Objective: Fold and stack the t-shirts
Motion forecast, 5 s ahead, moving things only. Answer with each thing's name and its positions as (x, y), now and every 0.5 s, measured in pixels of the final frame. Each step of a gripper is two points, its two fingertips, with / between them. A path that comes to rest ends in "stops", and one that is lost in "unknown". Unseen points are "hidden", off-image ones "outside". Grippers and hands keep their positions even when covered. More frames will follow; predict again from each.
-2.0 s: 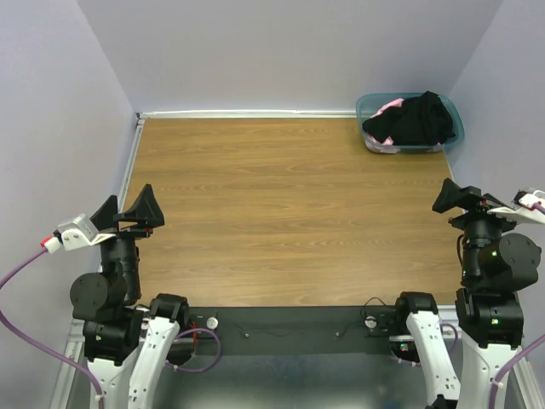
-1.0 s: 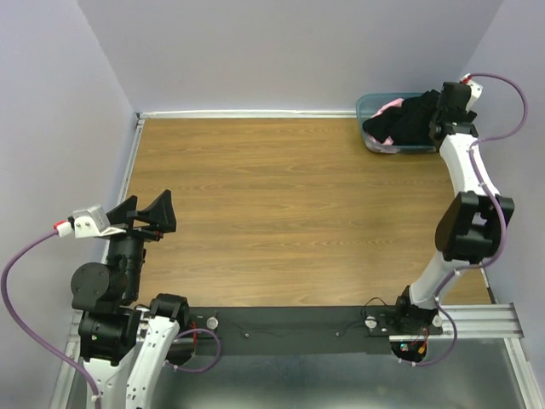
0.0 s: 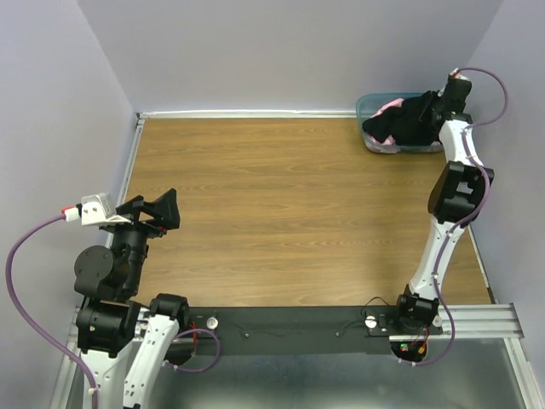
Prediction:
black t-shirt: (412, 122) (418, 101) (354, 96) (243, 186) (257, 208) (262, 217) (261, 195) (272, 183) (272, 183) (272, 183) (282, 164)
robot's left gripper: (144, 193)/(173, 188) (141, 193)/(170, 188) (135, 195)/(166, 192) (148, 197)/(176, 195) (197, 216)/(217, 208) (206, 214)/(226, 203) (220, 200)/(239, 191) (212, 202)/(234, 192) (215, 242)/(234, 232) (231, 236)/(231, 236) (244, 121)/(244, 121)
robot's right gripper: (423, 117)/(423, 117) (443, 57)/(443, 57) (336, 47)/(336, 47) (290, 159)/(290, 159) (319, 194)/(337, 193) (318, 230)/(332, 232) (328, 187)/(328, 187) (328, 174)/(347, 178) (328, 202)/(348, 206) (328, 203)/(348, 207) (332, 191)/(352, 195)

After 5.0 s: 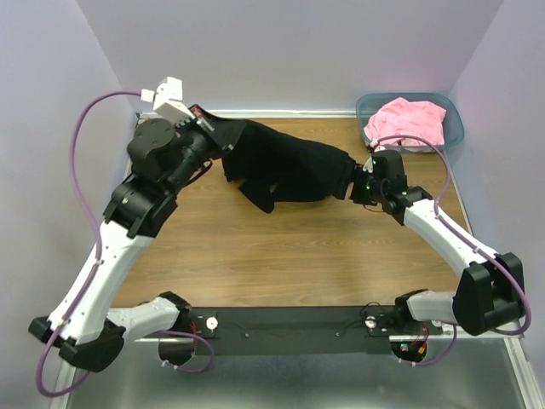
black t-shirt: (282, 164) (285, 178) (284, 179) (282, 179) (294, 173) (285, 196) (285, 196) (285, 196) (285, 196) (285, 196) (285, 165)
robot's left gripper: (244, 121)/(244, 121) (238, 161)/(238, 161) (224, 152)/(224, 152) (216, 152)/(216, 152) (183, 164)/(183, 164) (187, 186)/(187, 186) (190, 183)/(190, 183) (191, 183)/(191, 183) (191, 183)/(191, 183) (191, 182)/(191, 182) (172, 129)/(172, 129)
robot's right gripper: (332, 191)/(352, 195) (333, 201)/(352, 204) (324, 198)/(338, 205) (328, 198)/(328, 198) (381, 140)/(381, 140) (362, 196)/(377, 198) (377, 212)/(391, 229) (372, 207)/(380, 222) (372, 205)/(376, 216) (377, 209)/(377, 209) (404, 146)/(404, 146)

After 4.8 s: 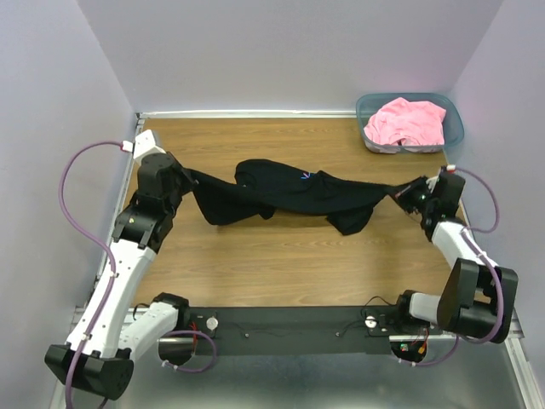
black t-shirt: (285, 193) (285, 122) (247, 119) (241, 164) (270, 229) (286, 225) (284, 209) (284, 210) (285, 212) (286, 216) (287, 219)
robot's left gripper: (187, 170)/(187, 170) (114, 22)/(114, 22) (22, 15)/(22, 15) outside (129, 78)/(129, 78) (185, 123)/(185, 123) (189, 114)/(189, 114) (191, 136)/(191, 136) (192, 159)/(192, 159) (201, 187)/(201, 187) (207, 204)/(207, 204)
robot's right gripper: (387, 188)/(387, 188) (435, 61)/(435, 61) (460, 41)/(460, 41) (494, 61)/(494, 61) (419, 102)/(419, 102) (384, 157)/(384, 157) (382, 140)/(382, 140) (389, 132)/(389, 132) (392, 131)/(392, 131) (390, 146)/(390, 146) (390, 160)/(390, 160)

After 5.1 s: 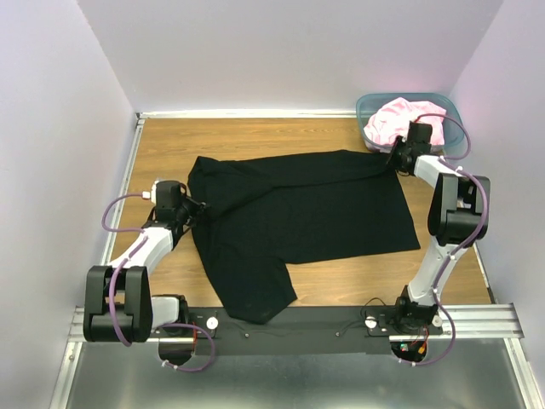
black t-shirt: (287, 219) (287, 219) (287, 219) (284, 237) (286, 246) stops
robot's left gripper: (207, 205)/(208, 204) (186, 195)/(199, 179) (194, 194)/(207, 185) (201, 213)/(213, 204) (195, 201)/(209, 192) (206, 171)/(222, 162) (208, 169)/(224, 161) (256, 176)/(271, 174) (312, 198)/(320, 200) (308, 212)/(314, 214) (309, 213)/(312, 214)
robot's right gripper: (386, 162)/(393, 165) (365, 169)/(384, 176) (310, 227)/(328, 225) (300, 258)/(317, 254) (315, 239)/(335, 239) (410, 197)/(427, 213) (407, 198)/(417, 213) (399, 201)/(407, 213) (399, 203)/(404, 211) (403, 206)/(403, 207) (413, 200)/(413, 200)

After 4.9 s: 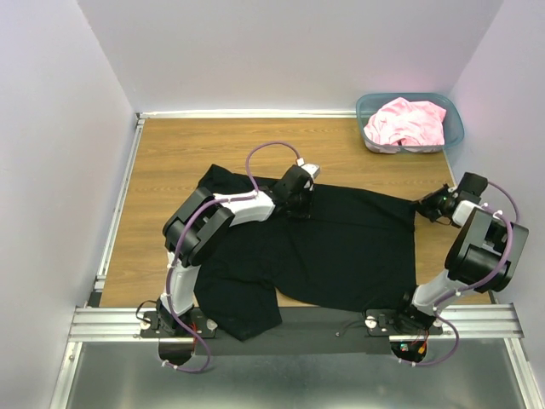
robot's left gripper: (309, 212)/(312, 214) (309, 213)/(312, 214) (286, 192)/(306, 194) (205, 212)/(225, 202) (197, 228)/(215, 218) (207, 228)/(220, 221) (209, 228)/(218, 224) (210, 232)/(218, 227) (216, 230)/(216, 230) (216, 208)/(216, 208) (217, 203)/(217, 203)
robot's right gripper: (411, 204)/(411, 204) (411, 192)/(412, 196) (417, 185)/(426, 201) (403, 199)/(419, 215) (400, 201)/(417, 216) (400, 201)/(417, 216) (401, 201)/(417, 216) (400, 204)/(416, 219) (401, 204)/(418, 220) (404, 212)/(414, 222) (397, 215)/(413, 226)

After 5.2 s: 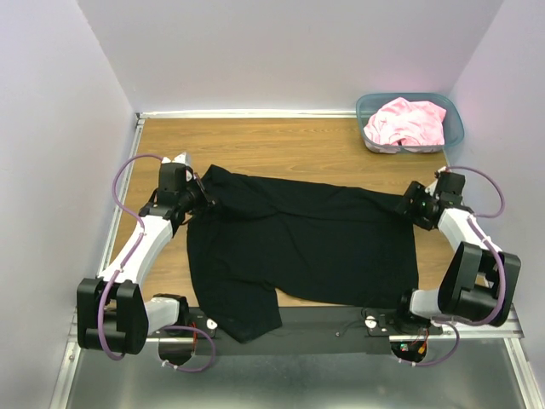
black t-shirt: (288, 245) (287, 243) (286, 237) (286, 234) (286, 234) (286, 234) (286, 234) (286, 234) (286, 233) (288, 222) (287, 223)
robot's left gripper: (217, 199)/(217, 199) (215, 193)/(215, 193) (203, 162)/(203, 162) (200, 159)/(200, 159) (202, 171)/(202, 171) (202, 171)/(202, 171) (202, 171)/(202, 171) (202, 172)/(202, 172) (195, 163)/(195, 163) (182, 136)/(182, 136) (183, 136)/(183, 136)
robot's right gripper: (394, 209)/(411, 220) (389, 207)/(405, 216) (378, 181)/(393, 188) (382, 184)/(399, 186) (383, 196)/(398, 196) (383, 195)/(397, 194) (387, 196)/(396, 195) (391, 196)/(393, 196) (397, 181)/(397, 181) (397, 140)/(397, 140) (393, 150)/(393, 150)

